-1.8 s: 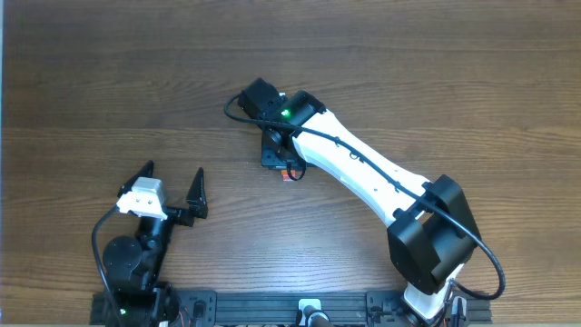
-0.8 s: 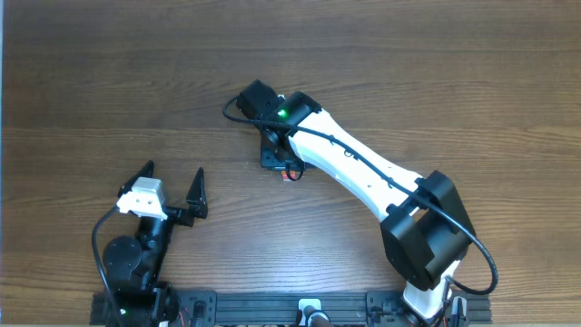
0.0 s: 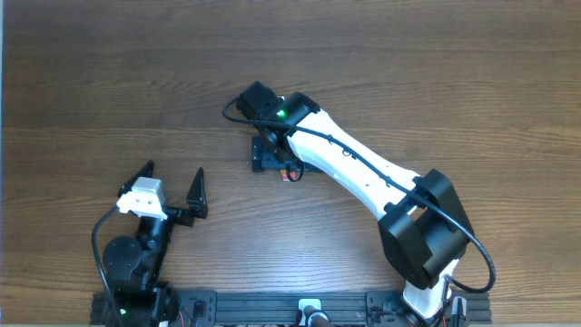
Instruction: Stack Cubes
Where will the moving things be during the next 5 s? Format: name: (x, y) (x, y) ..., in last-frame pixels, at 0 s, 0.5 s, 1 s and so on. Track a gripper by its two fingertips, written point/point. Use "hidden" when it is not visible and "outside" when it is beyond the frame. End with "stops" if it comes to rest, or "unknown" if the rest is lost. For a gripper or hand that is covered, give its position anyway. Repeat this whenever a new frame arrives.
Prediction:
robot's right gripper: (268, 163)/(311, 164) (267, 132)/(313, 131) (276, 133)/(317, 129) (272, 124)/(312, 119) (277, 127)/(316, 122) (275, 124)/(313, 119) (278, 127)/(311, 123) (285, 126)/(303, 124) (287, 125)/(296, 124) (290, 126)/(295, 125) (291, 116)/(297, 116)

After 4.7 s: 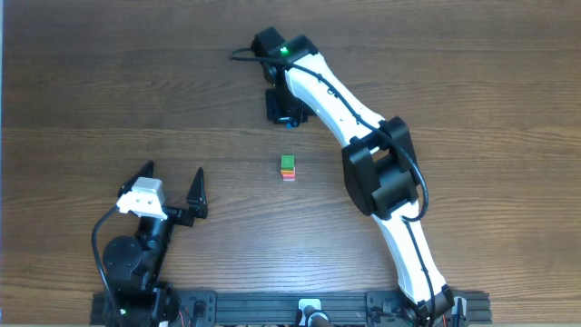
blue cube: (289, 122) hidden hidden (288, 160) stops
robot's right gripper: (289, 121)/(294, 121) (292, 108)/(298, 108) (288, 144)/(294, 144) (288, 164)/(294, 164) (282, 157)/(288, 156) (281, 156)/(288, 156) (283, 157)/(289, 157) stops

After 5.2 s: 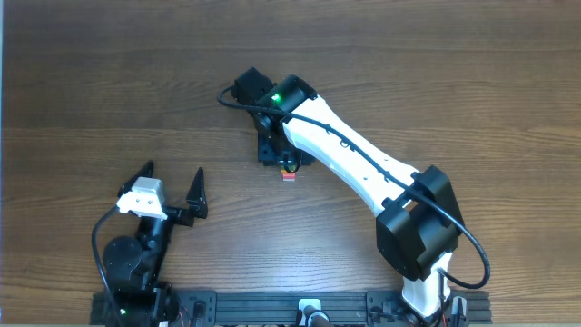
robot's right gripper: (278, 159)/(298, 159) (260, 145)/(303, 144) (346, 71)/(391, 75) (403, 49)/(451, 54) (450, 40)/(511, 51) (450, 107)/(509, 121) (427, 141)/(482, 147) (426, 150)/(482, 154) (424, 157)/(480, 161) (418, 161)/(471, 164) (415, 158)/(466, 161)

